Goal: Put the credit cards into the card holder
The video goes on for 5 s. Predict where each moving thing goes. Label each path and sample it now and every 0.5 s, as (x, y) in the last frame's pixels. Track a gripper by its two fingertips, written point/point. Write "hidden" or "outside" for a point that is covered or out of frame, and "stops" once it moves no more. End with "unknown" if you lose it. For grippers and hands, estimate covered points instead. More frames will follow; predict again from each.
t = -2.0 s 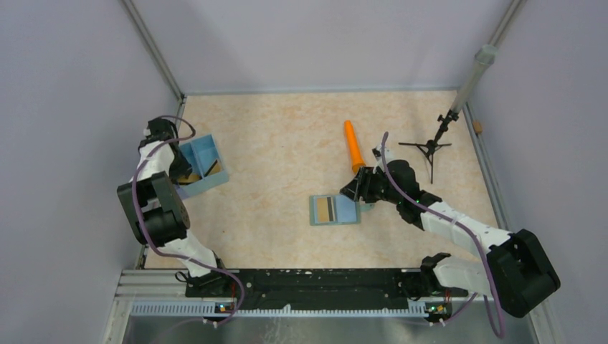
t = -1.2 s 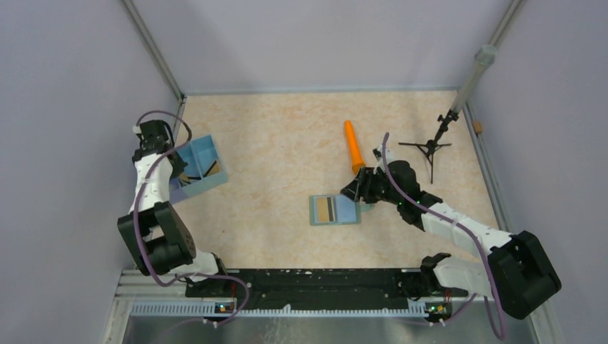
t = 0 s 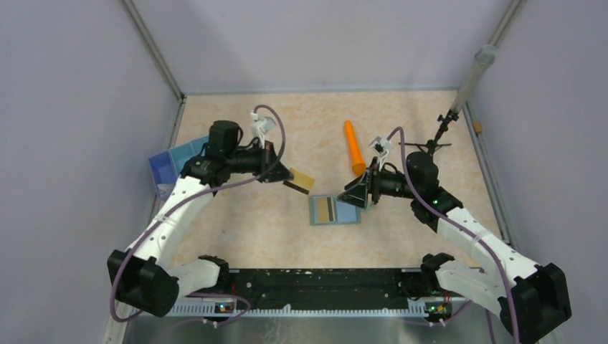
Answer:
gold card with black stripe: (299, 181) (319, 214) (322, 205) (324, 189) (324, 188) (322, 193) (324, 201) (328, 205) (330, 206) stops
robot's left gripper: (292, 176)/(292, 176) (315, 205)/(315, 205) (316, 197)/(321, 201) (320, 190)/(322, 190) (322, 186)/(322, 186) (319, 190)/(319, 190) (321, 205)/(321, 205) (326, 205)/(326, 205) (328, 205)/(328, 205) stops
robot's right gripper: (337, 196)/(344, 187) (329, 214)/(329, 209) (323, 207)/(323, 207) (327, 192)/(327, 192) (327, 190)/(327, 190) (339, 182)/(351, 182) (367, 195)/(382, 198) (369, 199)/(375, 200) (366, 202)/(371, 203) stops

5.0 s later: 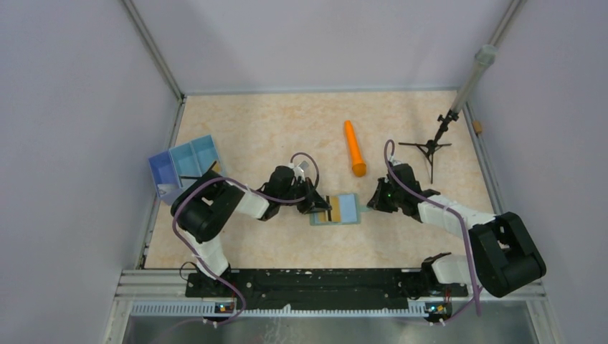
gold card with black stripe: (333, 209) (335, 209) (337, 209) (339, 209) (341, 209) (340, 209) (342, 208) (350, 207) (353, 208) stops
robot's left gripper: (331, 207)/(331, 207) (333, 208)/(333, 208) (332, 207)/(332, 207) (336, 208)/(336, 208) (336, 208)/(339, 206) (324, 204)/(336, 201) (332, 208)/(342, 206) (342, 209)/(352, 208) (345, 210)/(355, 208) (342, 204)/(356, 202) (312, 217)/(329, 213)
robot's right gripper: (369, 205)/(369, 205) (370, 205)/(370, 205) (370, 205)/(370, 205) (369, 204)/(370, 204) (370, 206)/(371, 206) (370, 205)/(371, 205) (370, 205)/(371, 205) (371, 206)/(371, 206) (372, 207)/(373, 207) (372, 198)/(385, 200) (350, 202)/(361, 202)

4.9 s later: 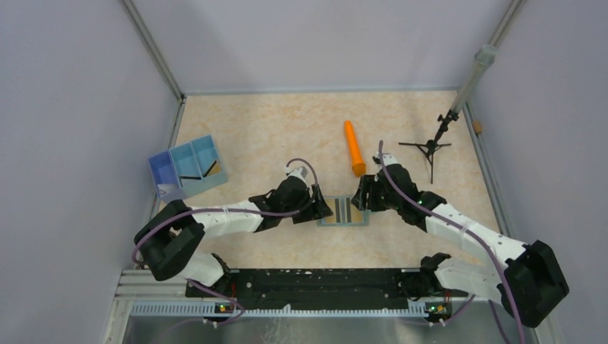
robot's left gripper: (315, 216)/(332, 212) (312, 219)/(324, 215) (319, 218)/(322, 217) (323, 216)/(325, 215) (325, 215)/(328, 214) (328, 211)/(332, 210) (320, 212)/(328, 209) (327, 212)/(334, 207) (325, 214)/(327, 212) (326, 211)/(326, 211) (327, 204)/(327, 204)
robot's right gripper: (352, 201)/(366, 200) (338, 210)/(344, 210) (339, 213)/(342, 213) (339, 208)/(342, 208) (339, 204)/(342, 204) (339, 205)/(350, 205) (344, 208)/(349, 207) (343, 207)/(347, 208) (341, 207)/(344, 208) (341, 210)/(345, 210) (341, 213)/(353, 214)

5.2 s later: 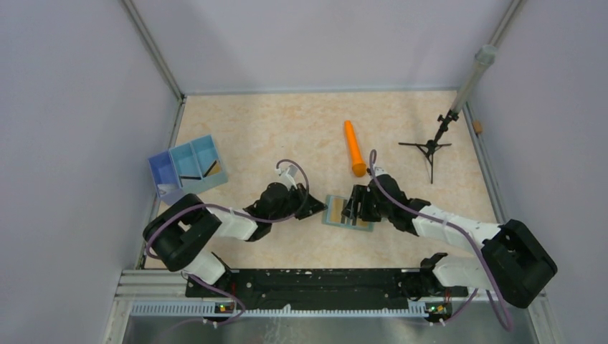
gold card with black stripe: (361, 215) (361, 214) (361, 214) (361, 212) (360, 210) (360, 209) (362, 210) (354, 206) (344, 201) (335, 204) (333, 206)
teal card holder: (349, 213) (349, 213) (349, 213) (348, 211) (348, 209) (348, 207) (350, 207) (343, 203) (334, 198) (330, 202) (327, 203)
robot's left gripper: (326, 206)/(327, 206) (316, 213)/(323, 210) (317, 214)/(326, 211) (323, 211)/(327, 210) (320, 210)/(326, 208) (316, 213)/(325, 210) (325, 212)/(329, 210) (334, 204)/(334, 204) (321, 198)/(321, 198) (324, 195)/(324, 195) (317, 203)/(317, 203)
robot's right gripper: (343, 212)/(356, 214) (359, 210)/(371, 212) (362, 220)/(374, 222) (359, 215)/(366, 218) (360, 216)/(360, 216) (364, 218)/(364, 218) (364, 218)/(365, 219) (364, 217)/(365, 217) (355, 208)/(373, 213) (364, 209)/(385, 215) (368, 211)/(390, 217)

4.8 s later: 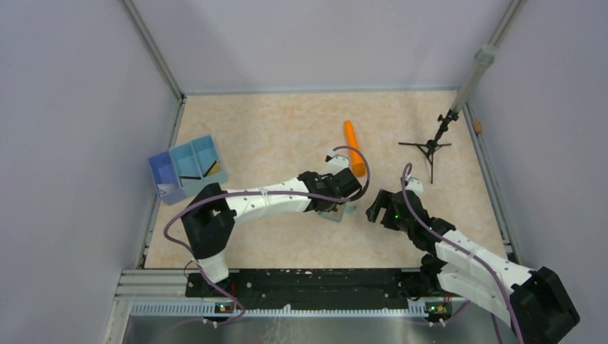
robot's left gripper: (323, 200)/(323, 200) (299, 210)/(308, 210) (260, 186)/(285, 178) (204, 171)/(228, 158) (209, 168)/(225, 161) (215, 169)/(224, 165) (215, 164)/(225, 161) (213, 173)/(224, 168) (214, 171)/(223, 168) (217, 171)/(228, 167) (215, 175)/(232, 170)
robot's right gripper: (368, 211)/(389, 217) (365, 210)/(386, 215) (360, 200)/(384, 204) (353, 198)/(376, 199) (352, 199)/(375, 200) (352, 200)/(374, 201) (352, 202)/(374, 203) stops

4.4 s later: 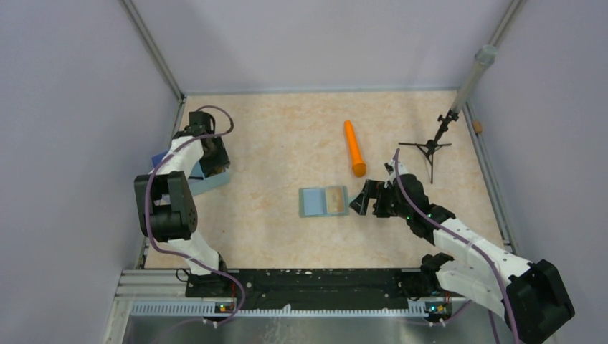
gold credit card: (218, 168) hidden hidden hidden (219, 168) (217, 167) hidden (286, 178) (321, 210) (329, 202) (334, 210)
robot's left gripper: (216, 171)/(227, 167) (215, 175)/(232, 170) (219, 173)/(234, 170) (221, 169)/(232, 167) (223, 166)/(228, 166) (220, 163)/(220, 163) (209, 154)/(209, 154) (295, 182)/(295, 182) (315, 214)/(315, 214) (307, 202)/(320, 204) (301, 201)/(312, 199)
robot's right gripper: (351, 204)/(373, 205) (351, 206)/(373, 207) (352, 207)/(373, 208) (352, 207)/(373, 208) (351, 208)/(373, 209) (351, 208)/(373, 209) (349, 207)/(370, 205) (334, 198)/(345, 188) (323, 215)/(325, 209) (335, 200)/(335, 200) (335, 208)/(336, 208)

